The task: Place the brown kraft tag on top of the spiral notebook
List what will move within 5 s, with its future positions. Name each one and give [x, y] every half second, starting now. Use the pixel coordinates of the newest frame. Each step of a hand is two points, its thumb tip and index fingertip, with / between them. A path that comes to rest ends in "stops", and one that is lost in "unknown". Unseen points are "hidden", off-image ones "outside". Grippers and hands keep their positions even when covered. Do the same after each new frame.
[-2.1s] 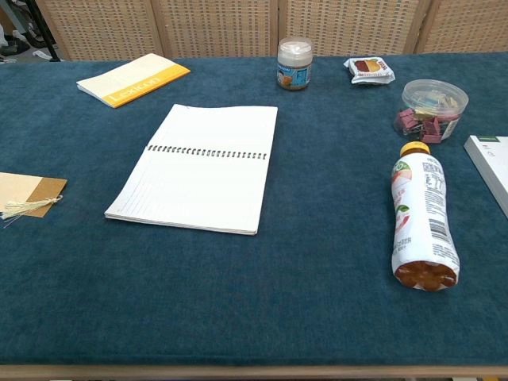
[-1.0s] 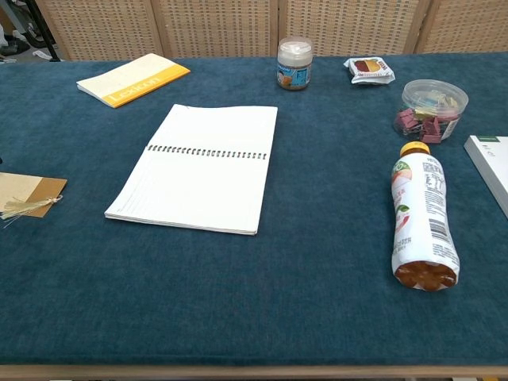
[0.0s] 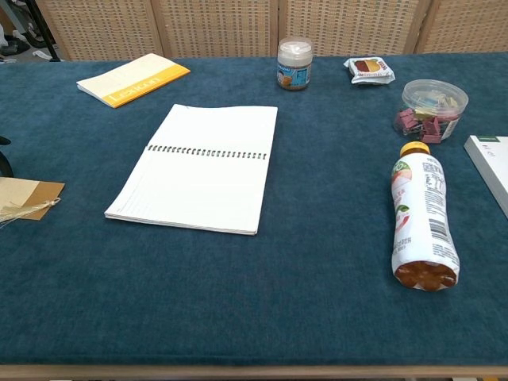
brown kraft tag with tassel: [4, 197] [5, 180] [82, 135] [163, 136] [201, 160] [202, 170] [199, 171] [200, 169] [202, 164] stops
five-fingered robot hand: [0, 220]/[12, 179] [0, 203]/[13, 162] [72, 157]/[95, 114] [156, 156]/[176, 115] [199, 179]/[212, 141] [203, 189]/[214, 151] [201, 191]/[212, 153] [203, 188]/[213, 151] [205, 179]/[215, 144] [196, 166]/[206, 130] [173, 193]/[195, 152]

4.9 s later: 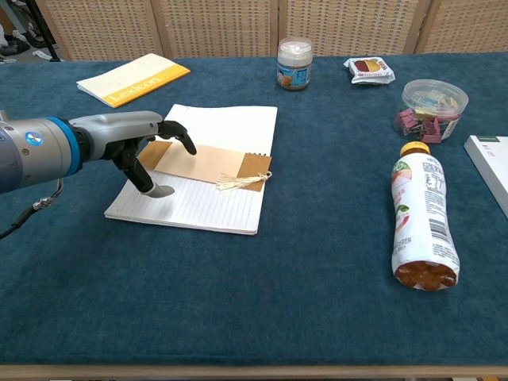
brown kraft tag with tassel: [202, 164] [202, 164] [200, 165] [200, 167] [201, 168] [202, 169] [200, 170] [198, 171] stops
five-fingered robot hand: [174, 190]/[194, 154] [171, 211]/[202, 143] [168, 225]/[201, 150] [174, 225]/[200, 155] [178, 225]/[201, 157] [179, 228]/[202, 159] [175, 231]/[200, 162] [171, 233]/[199, 163] [170, 234]/[199, 165] [168, 237]/[198, 167] [160, 237]/[196, 169]

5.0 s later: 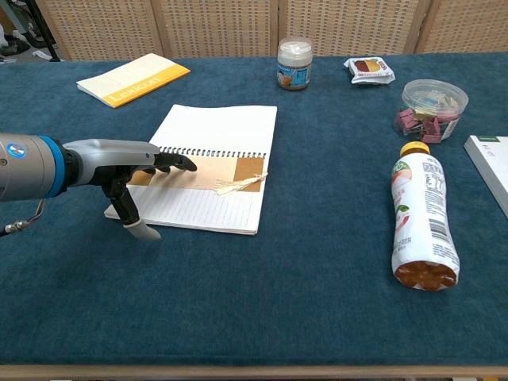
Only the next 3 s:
five-fingered robot hand: [160, 237]/[196, 169] [158, 229]/[195, 161] [152, 217]/[191, 145] [117, 252]/[167, 174] [117, 251]/[164, 175] [119, 248]/[165, 173] [120, 243]/[165, 169]

